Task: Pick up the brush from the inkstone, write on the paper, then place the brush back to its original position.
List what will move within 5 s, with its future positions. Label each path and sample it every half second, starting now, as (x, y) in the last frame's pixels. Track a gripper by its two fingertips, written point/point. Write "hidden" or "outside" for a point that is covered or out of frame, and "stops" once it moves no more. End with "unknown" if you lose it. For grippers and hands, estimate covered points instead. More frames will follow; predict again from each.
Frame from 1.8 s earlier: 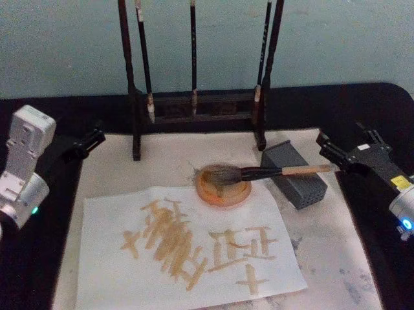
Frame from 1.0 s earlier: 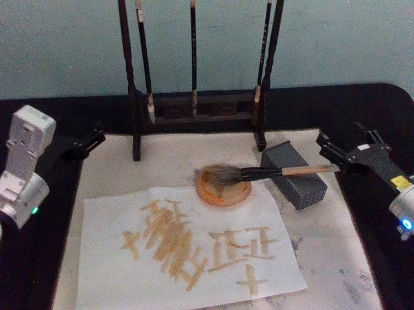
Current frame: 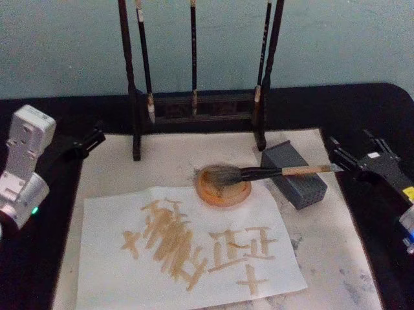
robot's right gripper: (331, 144)/(364, 137) (340, 161)/(371, 156) (347, 177)/(378, 176) (349, 175)/(373, 182) (345, 158)/(363, 170) (338, 161)/(355, 174) (340, 160)/(358, 173) (341, 160)/(359, 175) (334, 160)/(350, 175) (328, 159)/(342, 175) (324, 159)/(337, 175)

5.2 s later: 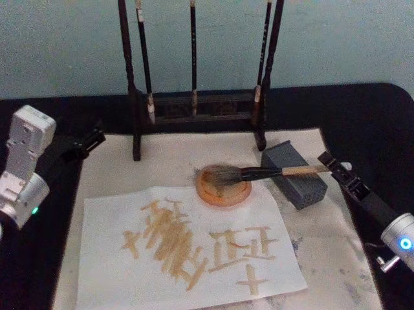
large calligraphy brush: (269, 172) (269, 172) (269, 174) (269, 174) (268, 171) (266, 161) (254, 160) (228, 180) (204, 205) (207, 214) (227, 207)
robot's right gripper: (324, 159)/(337, 175) (326, 161)/(335, 172) (330, 166)/(333, 170) (330, 166)/(333, 169) (330, 161)/(332, 164) (330, 144)/(332, 146) (319, 133)/(321, 135) (277, 149)/(282, 147) (248, 173)/(253, 169) (247, 184)/(252, 180) (277, 183)/(283, 179)

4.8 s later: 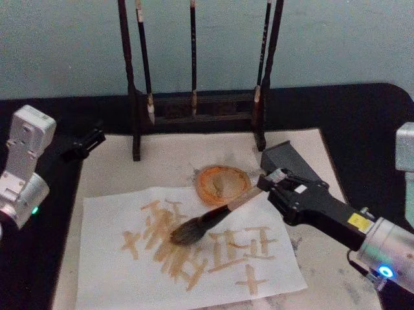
large calligraphy brush: (224, 211) (232, 202) (230, 196) (215, 210) (223, 216) (253, 203) (256, 194) (236, 214) (243, 220) (256, 212) (254, 193)
robot's right gripper: (264, 182)/(270, 178) (294, 180)/(299, 177) (278, 166)/(283, 162) (245, 186)/(251, 181) (264, 190)/(269, 187) (304, 177)/(309, 174) (312, 165)/(317, 162) (276, 189)/(280, 185) (288, 195)/(293, 192) (308, 186)/(313, 183) (302, 162)/(306, 159)

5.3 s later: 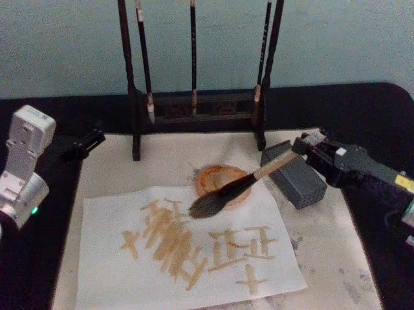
large calligraphy brush: (250, 178) (259, 149) (262, 149) (265, 158) (266, 159) (271, 157) (277, 155) (279, 154) (277, 155) (274, 155) (274, 154)
robot's right gripper: (299, 145)/(303, 142) (308, 111)/(311, 109) (311, 117)/(314, 116) (312, 128)/(316, 128) (314, 130)/(317, 130) (319, 130)/(322, 130) (326, 128)/(330, 129) (329, 129)/(333, 129) (325, 132)/(329, 133) (323, 128)/(326, 129) (322, 128)/(326, 129)

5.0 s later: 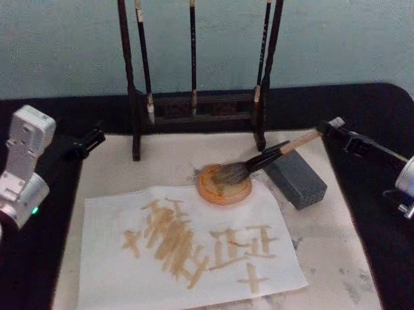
large calligraphy brush: (274, 154) (274, 154) (277, 156) (278, 161) (271, 173) (269, 176) stops
robot's right gripper: (322, 128)/(326, 129) (316, 127)/(328, 129) (316, 127)/(336, 130) (323, 131)/(344, 134) (331, 134)/(352, 137) (335, 133)/(357, 136) (341, 135)/(366, 133) (323, 154)/(352, 137) (293, 180)/(323, 153) (268, 204)/(298, 173) (250, 221)/(279, 188)

